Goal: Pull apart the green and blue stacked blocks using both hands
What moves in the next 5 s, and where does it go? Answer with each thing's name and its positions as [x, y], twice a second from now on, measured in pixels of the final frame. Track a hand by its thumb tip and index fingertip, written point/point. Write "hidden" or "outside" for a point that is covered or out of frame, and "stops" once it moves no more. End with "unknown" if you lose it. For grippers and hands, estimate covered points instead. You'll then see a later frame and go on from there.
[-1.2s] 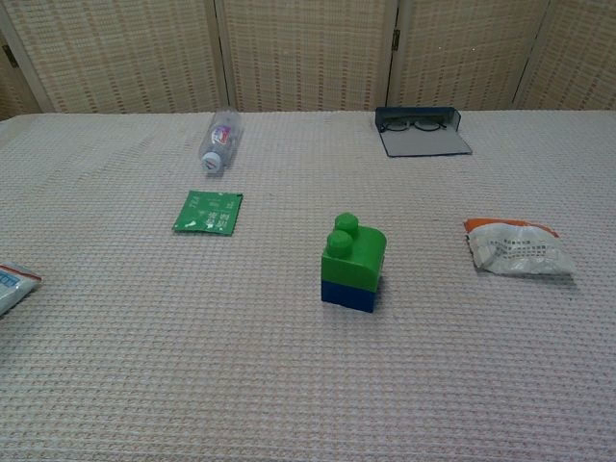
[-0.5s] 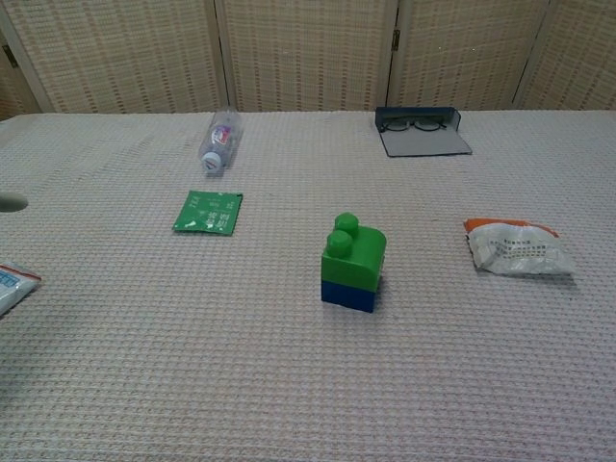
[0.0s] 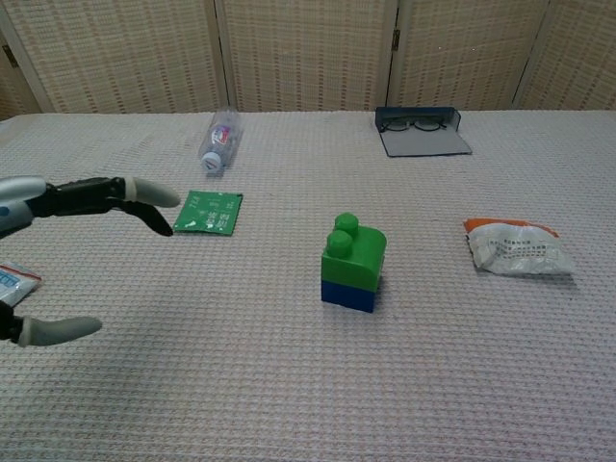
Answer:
green toy block: [353, 254] [353, 254] [353, 254] [353, 254] [353, 255] [349, 257] [341, 246] [323, 218] [304, 185] [309, 164] [319, 152]
blue toy block: [351, 280] [351, 280] [351, 280] [351, 280] [351, 280] [348, 281] [341, 271] [328, 244] [313, 214] [318, 195] [329, 185]
left robot hand: [101, 324]/[180, 201] [244, 260]/[279, 154] [291, 268]/[322, 164] [325, 280]/[354, 180] [341, 287]/[372, 194] [339, 285]/[369, 218] [332, 273]/[357, 219] [316, 244]/[336, 189] [300, 209]/[314, 155] [305, 186]/[317, 133] [315, 174]/[326, 120]
right robot hand: outside outside outside outside outside outside outside outside [594, 247]/[565, 180] [486, 230]/[467, 166] [400, 212]/[388, 151]

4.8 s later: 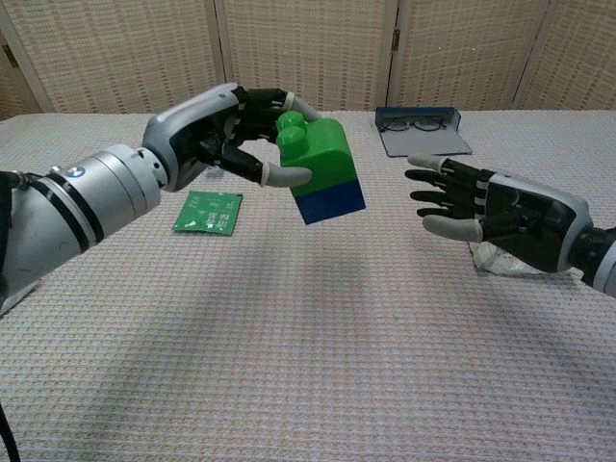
green toy block: [317, 153] [323, 151] [325, 144] [321, 148] [321, 146] [321, 138] [321, 123] [291, 115] [206, 174] [183, 217] [178, 252]
blue toy block: [326, 186] [333, 185] [336, 178] [332, 183] [333, 182] [338, 183] [355, 183] [397, 199] [488, 200] [521, 232] [518, 259]
left robot hand: [312, 175]/[322, 121] [320, 173]/[331, 118] [321, 165]/[334, 111] [317, 170]/[331, 116] [317, 167]/[330, 115] [317, 159]/[330, 105] [319, 145]/[329, 90] [287, 138]/[298, 80] [201, 201]/[214, 143] [176, 242]/[192, 187] [169, 266]/[186, 200]
right robot hand: [423, 222]/[407, 160] [366, 196]/[358, 137] [350, 218]/[356, 153] [341, 210]/[348, 152] [335, 202]/[343, 154] [340, 205]/[350, 156] [357, 207]/[368, 157] [402, 226]/[406, 165] [496, 227]/[487, 162] [531, 260]/[515, 195] [551, 276]/[521, 205]

